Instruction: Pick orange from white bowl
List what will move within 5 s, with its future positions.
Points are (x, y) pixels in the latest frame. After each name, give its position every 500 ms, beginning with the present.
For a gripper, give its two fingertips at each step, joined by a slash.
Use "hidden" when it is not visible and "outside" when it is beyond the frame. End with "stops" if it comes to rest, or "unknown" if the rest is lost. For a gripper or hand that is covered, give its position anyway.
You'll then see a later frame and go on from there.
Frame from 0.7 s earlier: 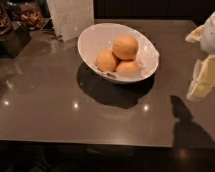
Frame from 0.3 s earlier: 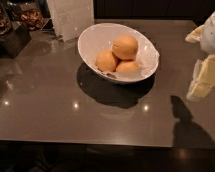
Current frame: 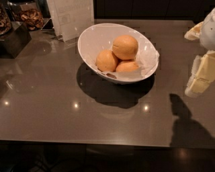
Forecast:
robot gripper: (190, 94)/(187, 36) (173, 74)/(169, 28) (162, 65)/(158, 24) (152, 62)/(149, 25) (140, 64)/(139, 31) (134, 63)/(134, 33) (129, 62)/(129, 35) (124, 61)/(125, 38) (124, 59)/(125, 40) (125, 59)/(125, 40) (128, 59)/(128, 40)

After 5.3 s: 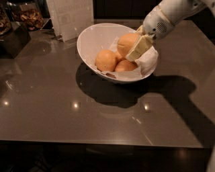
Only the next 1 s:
large orange: (130, 46) (145, 49) (161, 54)
robot gripper: (129, 59)/(129, 40) (143, 64)/(143, 42) (159, 71)/(158, 46)

